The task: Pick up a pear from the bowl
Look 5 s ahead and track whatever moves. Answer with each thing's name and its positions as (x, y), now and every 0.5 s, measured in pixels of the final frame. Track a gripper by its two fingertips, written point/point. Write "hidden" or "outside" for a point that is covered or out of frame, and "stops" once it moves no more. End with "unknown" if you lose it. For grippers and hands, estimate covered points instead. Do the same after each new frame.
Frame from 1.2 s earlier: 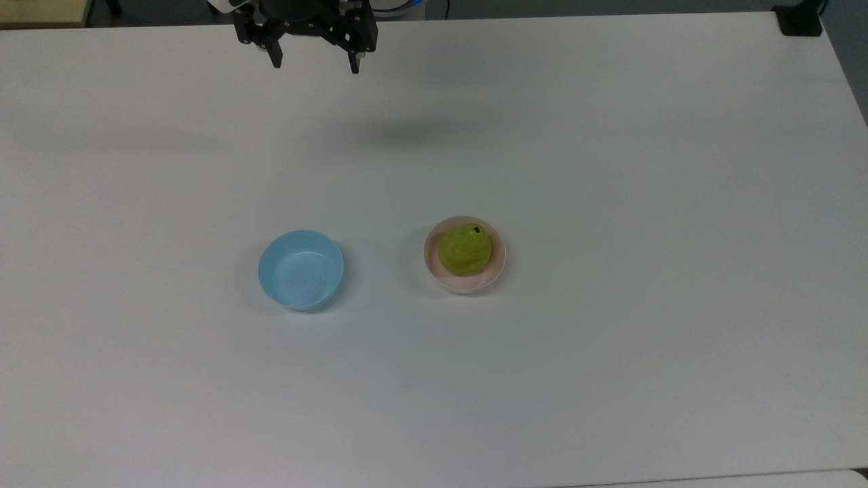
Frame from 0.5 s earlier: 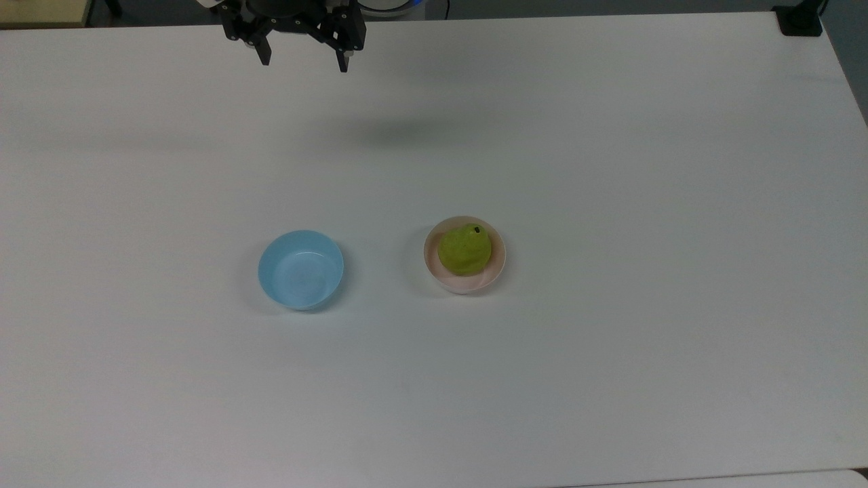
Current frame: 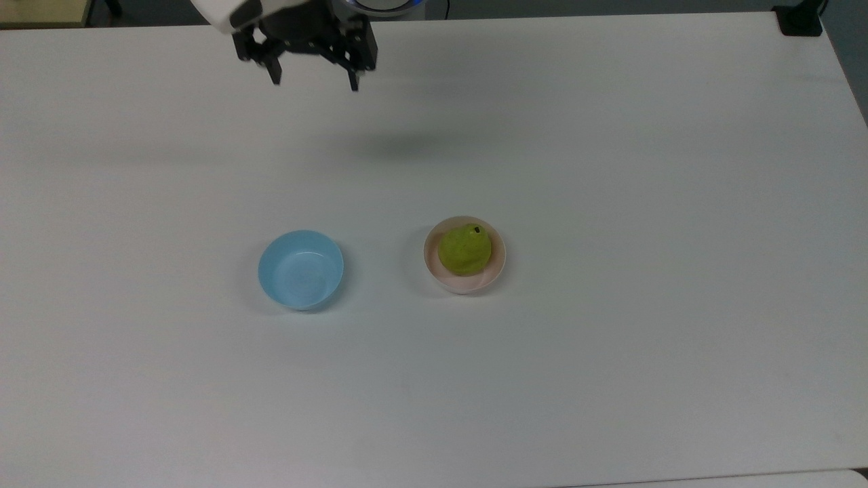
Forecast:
green pear: (465, 249) (465, 249) (465, 249) (465, 249) (465, 249) (465, 249) (464, 249) (455, 228) (404, 175) (343, 150) (332, 160)
black two-finger gripper: (277, 84)/(355, 91) (362, 185)/(438, 182) (429, 230)/(498, 222) (442, 250)/(507, 240) (442, 257)/(502, 248) (439, 258)/(495, 251) (440, 259)/(493, 252) (429, 237)/(484, 230) (375, 183)/(433, 179) (314, 161)/(371, 158) (304, 170)/(358, 168)

